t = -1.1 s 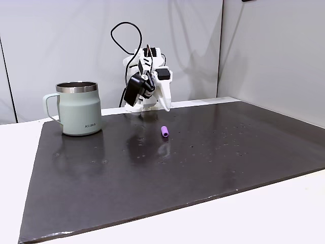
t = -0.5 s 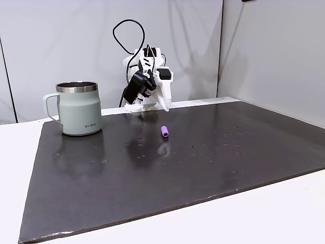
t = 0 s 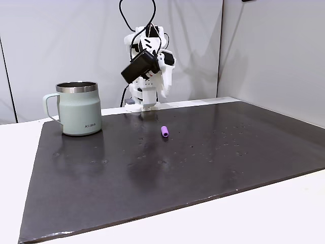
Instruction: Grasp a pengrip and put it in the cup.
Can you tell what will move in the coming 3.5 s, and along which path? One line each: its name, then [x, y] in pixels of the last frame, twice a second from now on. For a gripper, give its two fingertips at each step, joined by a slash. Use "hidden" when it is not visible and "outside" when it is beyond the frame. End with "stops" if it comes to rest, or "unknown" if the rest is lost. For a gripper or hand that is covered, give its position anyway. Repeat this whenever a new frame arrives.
purple pen grip: [165, 132] [165, 132] [165, 132] [165, 132] [154, 129] [146, 97] [104, 73] [84, 69]
white robot gripper: [165, 98]/[167, 96] [156, 111]/[162, 110] [153, 122]/[166, 121] [152, 133]/[171, 133] [150, 130]/[158, 130] [143, 98]/[150, 97] [101, 73]/[107, 74] [81, 69]/[87, 70]

